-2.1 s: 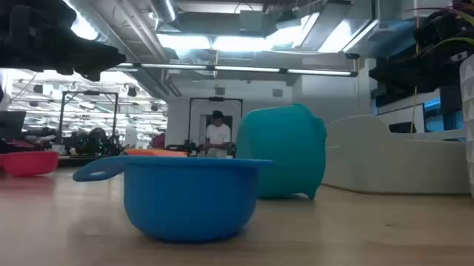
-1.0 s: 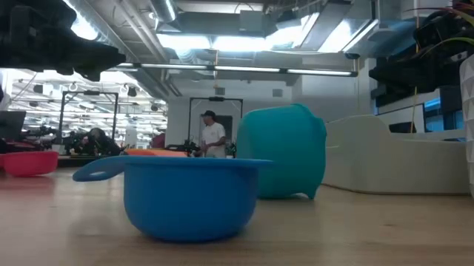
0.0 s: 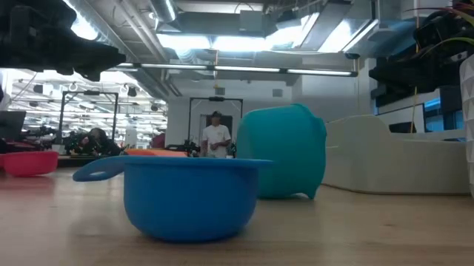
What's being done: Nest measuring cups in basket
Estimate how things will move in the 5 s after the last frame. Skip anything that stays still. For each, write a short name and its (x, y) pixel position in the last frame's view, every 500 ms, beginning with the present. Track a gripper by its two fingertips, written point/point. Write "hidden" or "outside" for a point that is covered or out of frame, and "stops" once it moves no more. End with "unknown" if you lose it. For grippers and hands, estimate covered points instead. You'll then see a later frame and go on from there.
robot's right gripper: (374, 72)/(369, 74) (374, 71)/(369, 74) (378, 61)/(364, 72) (380, 8)/(365, 22) outside/(323, 6) (285, 3)/(272, 14) (276, 36)/(255, 44) (292, 94)/(261, 87) (294, 132)/(263, 121) (285, 132)/(255, 119) (280, 130)/(260, 121)

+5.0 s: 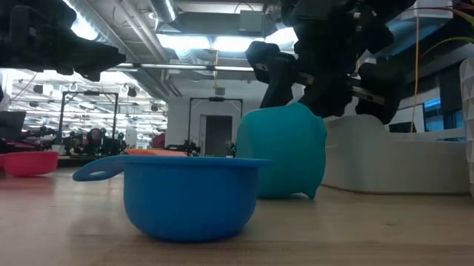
teal measuring cup: (281, 151) (282, 151) (281, 151) (274, 149) (269, 148) (268, 145) (267, 131) (260, 106) (258, 93) (265, 96) (257, 90)
robot's right gripper: (280, 130)/(260, 121) (278, 129)/(262, 122) (276, 128)/(264, 123) (273, 127)/(266, 124) (269, 125)/(269, 124) (269, 125)/(269, 125) (268, 108)/(268, 108) (255, 82)/(255, 82) (265, 73)/(265, 73) (266, 82)/(266, 82) (267, 86)/(267, 86)

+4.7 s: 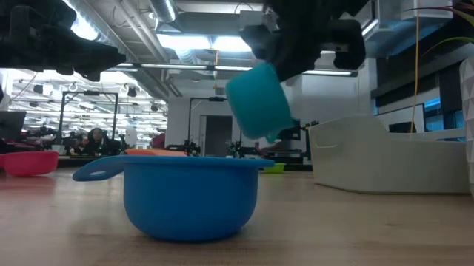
teal measuring cup: (259, 102) (256, 83) (256, 105) (256, 128) (257, 145) (255, 154) (261, 155) (260, 159) stops
robot's right gripper: (262, 87)/(262, 87) (262, 71)/(262, 71) (267, 66)/(267, 66) (260, 105)/(260, 105) (262, 138)/(262, 138) (259, 140)/(259, 140) (260, 149)/(260, 149) (260, 149)/(259, 151) (257, 145)/(256, 147) (253, 104)/(251, 107) (288, 52)/(285, 57)

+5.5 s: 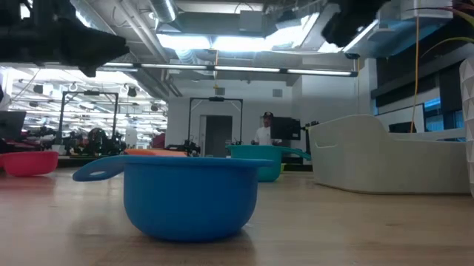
yellow measuring cup: (156, 162) (156, 162) (156, 162) (156, 162) (156, 162) (156, 162) (156, 162) (157, 158) (158, 154) (184, 131) (218, 104)
robot's left gripper: (130, 48)/(127, 41) (140, 31)/(141, 24) (160, 65)/(167, 60) (169, 107)/(176, 104) (165, 133)/(172, 131) (159, 151)/(166, 151) (157, 156)/(164, 156) (161, 155)/(161, 155) (166, 148)/(166, 148) (193, 127)/(193, 127) (234, 87)/(234, 87)
robot's right gripper: (332, 38)/(329, 42) (341, 44)/(339, 47) (339, 48)/(337, 51) stops

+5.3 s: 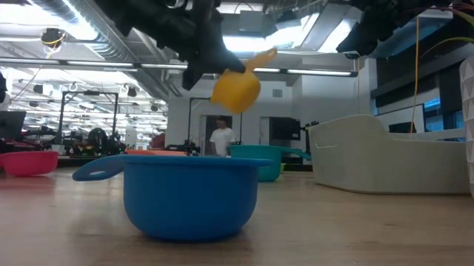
teal measuring cup: (258, 162) (258, 162) (258, 162) (257, 162) (247, 163) stops
yellow measuring cup: (238, 88) (249, 103) (247, 121) (245, 124) (245, 132) (245, 133) (246, 144) (246, 156) stops
robot's left gripper: (244, 71)/(244, 71) (258, 89)/(258, 89) (257, 107)/(257, 107) (255, 109)/(256, 109) (255, 119)/(255, 119) (255, 119)/(257, 117) (253, 121)/(259, 116) (273, 90)/(278, 85) (264, 46)/(267, 41) (218, 25)/(220, 20) (193, 73)/(194, 69)
robot's right gripper: (339, 48)/(337, 51) (339, 48)/(337, 50) (339, 48)/(337, 50) (339, 48)/(337, 50) (339, 48)/(337, 51) (339, 48)/(337, 51) (339, 48)/(337, 51) (339, 48)/(337, 50) (339, 48)/(337, 50) (339, 48)/(337, 51) (331, 81)/(332, 83)

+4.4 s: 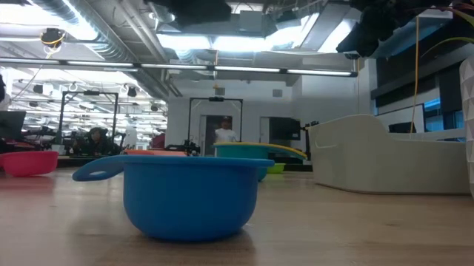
robot's left gripper: (229, 17)/(230, 12) (194, 69)/(195, 66) (194, 70)/(195, 66) (194, 70)/(195, 66) (194, 70)/(195, 66) (194, 70)/(195, 66) (194, 70)/(195, 66) (194, 70)/(195, 66) (194, 70)/(195, 66) (194, 70)/(195, 66) (195, 60)/(198, 56)
robot's right gripper: (339, 48)/(337, 51) (332, 74)/(332, 76) (338, 109)/(339, 110) (360, 134)/(361, 135) (362, 143)/(363, 143) (365, 149)/(366, 150) (369, 159)/(369, 159) (369, 164)/(369, 164) (366, 163)/(366, 163) (328, 133)/(328, 133) (291, 109)/(291, 109)

